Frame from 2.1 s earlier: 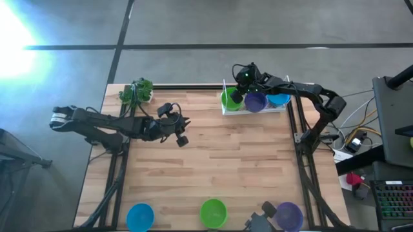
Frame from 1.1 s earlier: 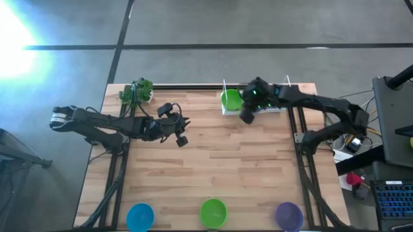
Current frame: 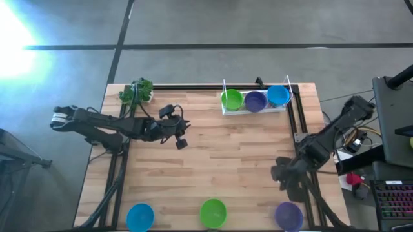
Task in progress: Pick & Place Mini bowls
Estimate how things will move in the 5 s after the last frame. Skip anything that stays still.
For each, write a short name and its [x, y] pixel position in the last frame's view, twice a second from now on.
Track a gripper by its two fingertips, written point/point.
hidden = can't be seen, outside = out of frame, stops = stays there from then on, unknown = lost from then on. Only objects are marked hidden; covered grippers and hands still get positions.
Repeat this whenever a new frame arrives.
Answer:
purple mini bowl: [288, 217] [288, 217] [288, 217] [289, 217] [289, 217] [289, 217] [289, 217] [289, 217] [289, 217] [288, 218] [276, 210]
robot's right gripper: [281, 190]/[281, 190] [287, 197]/[287, 197] [287, 196]/[287, 196] [291, 199]/[291, 199] [292, 202]/[291, 198] [284, 202]/[283, 197] [285, 204]/[284, 199] [286, 205]/[284, 201] [284, 205]/[283, 202] [283, 206]/[283, 206] [271, 198]/[271, 197]

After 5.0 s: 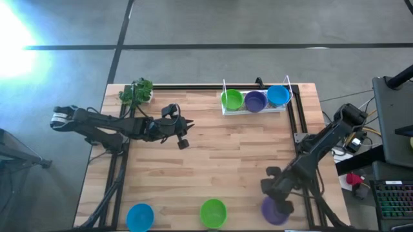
purple mini bowl: [276, 210] [254, 176] [246, 137] [256, 103] [260, 96] [259, 98] [258, 99] stops
robot's right gripper: [271, 198]/[271, 197] [255, 164]/[255, 164] [252, 129]/[252, 129] [265, 99]/[265, 99] [269, 92]/[269, 92] [267, 95]/[267, 95] [264, 94]/[266, 93] [263, 89]/[265, 88] [266, 94]/[266, 94] [264, 96]/[265, 96] [256, 105]/[257, 105]

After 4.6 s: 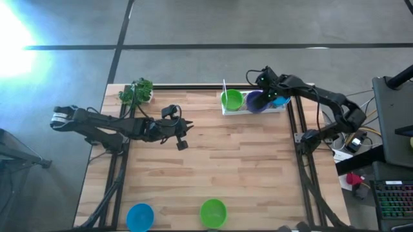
robot's left gripper: [192, 122]/[193, 124] [192, 122]/[193, 124] [191, 122]/[192, 125] [191, 123]/[192, 125] [190, 123]/[191, 126] [189, 124]/[190, 127] [184, 141]/[184, 144] [174, 173]/[174, 176] [158, 190]/[158, 193] [150, 197]/[149, 200] [145, 204]/[145, 207]
robot's right gripper: [262, 99]/[262, 99] [256, 105]/[256, 105] [248, 100]/[248, 100] [250, 102]/[250, 102] [248, 98]/[248, 98] [249, 91]/[249, 91] [246, 97]/[246, 97] [241, 111]/[241, 111] [240, 113]/[240, 113] [239, 122]/[239, 122] [240, 124]/[240, 124]

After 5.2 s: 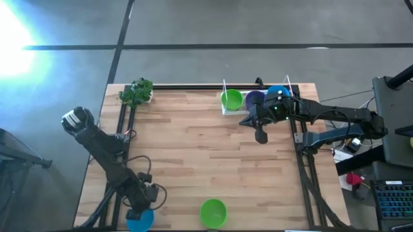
blue mini bowl: [140, 218] [147, 213] [153, 208] [175, 179] [195, 153] [203, 148] [206, 148] [208, 148] stops
robot's left gripper: [146, 203]/[145, 206] [147, 204]/[146, 207] [151, 202]/[151, 202] [174, 167]/[174, 167] [191, 141]/[191, 141] [202, 140]/[202, 140] [203, 140]/[203, 140] [202, 140]/[202, 140] [202, 140]/[202, 140] [202, 139]/[203, 141] [204, 132]/[205, 134]

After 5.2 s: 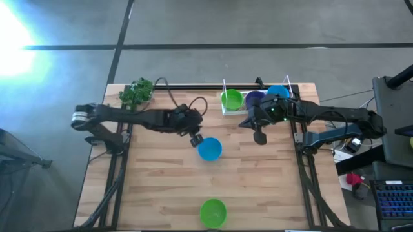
blue mini bowl: [210, 149] [210, 149] [210, 149] [210, 149] [210, 149] [210, 149] [211, 148] [212, 148] [216, 146] [224, 137] [244, 107]
robot's left gripper: [200, 124]/[201, 126] [191, 125]/[193, 127] [186, 126]/[187, 128] stops
robot's right gripper: [240, 126]/[240, 126] [234, 129]/[234, 129] [229, 133]/[229, 131] [223, 137]/[223, 133] [217, 138]/[217, 135] [216, 138]/[216, 135] [216, 140]/[216, 137] [216, 141]/[216, 138] [216, 143]/[216, 141] [221, 133]/[221, 132] [250, 98]/[250, 98]

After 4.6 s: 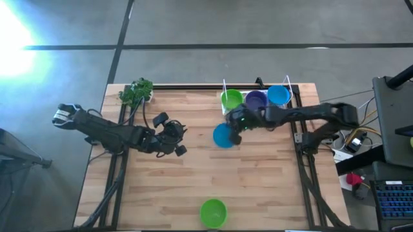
blue mini bowl: [225, 135] [249, 101] [265, 91] [276, 88] [276, 90] [276, 91] [275, 95] stops
robot's left gripper: [185, 126]/[186, 128] [185, 126]/[186, 128] [185, 126]/[186, 128] [185, 126]/[186, 128] [185, 126]/[186, 128] [185, 126]/[186, 128] [185, 127]/[187, 129] [185, 127]/[187, 129] [185, 127]/[187, 129] [185, 127]/[187, 129] [188, 135]/[189, 138]
robot's right gripper: [226, 126]/[226, 126] [256, 94]/[256, 94] [274, 85]/[274, 85] [286, 81]/[286, 81] [286, 83]/[287, 83] [286, 84]/[286, 84] [284, 86]/[284, 86] [282, 88]/[282, 88] [282, 88]/[286, 86] [275, 89]/[279, 87] [262, 104]/[262, 104]

